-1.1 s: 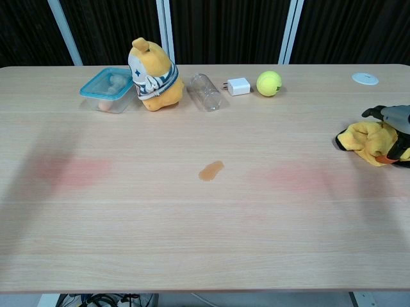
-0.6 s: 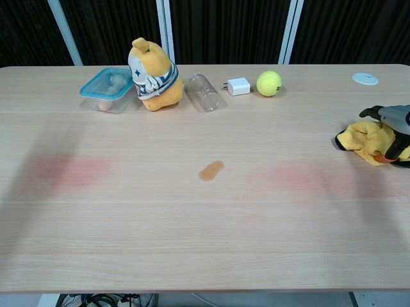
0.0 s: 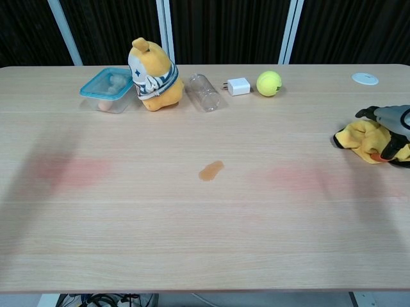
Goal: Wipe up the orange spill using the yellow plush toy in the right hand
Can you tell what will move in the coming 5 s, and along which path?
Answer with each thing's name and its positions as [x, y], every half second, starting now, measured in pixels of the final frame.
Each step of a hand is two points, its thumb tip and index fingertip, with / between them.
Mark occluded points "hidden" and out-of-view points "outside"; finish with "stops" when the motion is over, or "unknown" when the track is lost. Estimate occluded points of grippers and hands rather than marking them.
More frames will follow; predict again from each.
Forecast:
yellow cloth with black trim: [377, 143] [372, 145] [330, 148] [261, 161] [228, 167] [250, 162] [240, 174] [207, 189] [225, 172] [272, 139] [316, 122]
five-fingered robot hand: [372, 155]/[356, 116] [364, 142]/[353, 121] [319, 137]/[308, 122] [248, 150]/[237, 133] [216, 158]/[204, 140] [239, 152]/[229, 135] [230, 165]/[219, 148] [198, 180]/[186, 164] [216, 162]/[205, 146] [263, 128]/[254, 113] [306, 108]/[299, 94]

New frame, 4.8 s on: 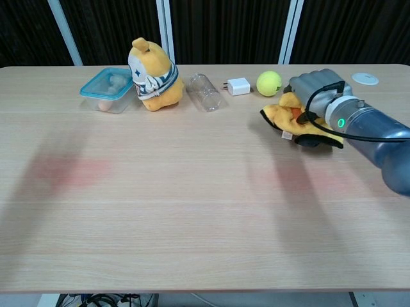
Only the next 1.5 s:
yellow cloth with black trim: [303, 121] [334, 123] [335, 141] [338, 143]
five-fingered robot hand: [293, 109]/[285, 95] [325, 107]/[319, 92] [341, 125]/[329, 72] outside

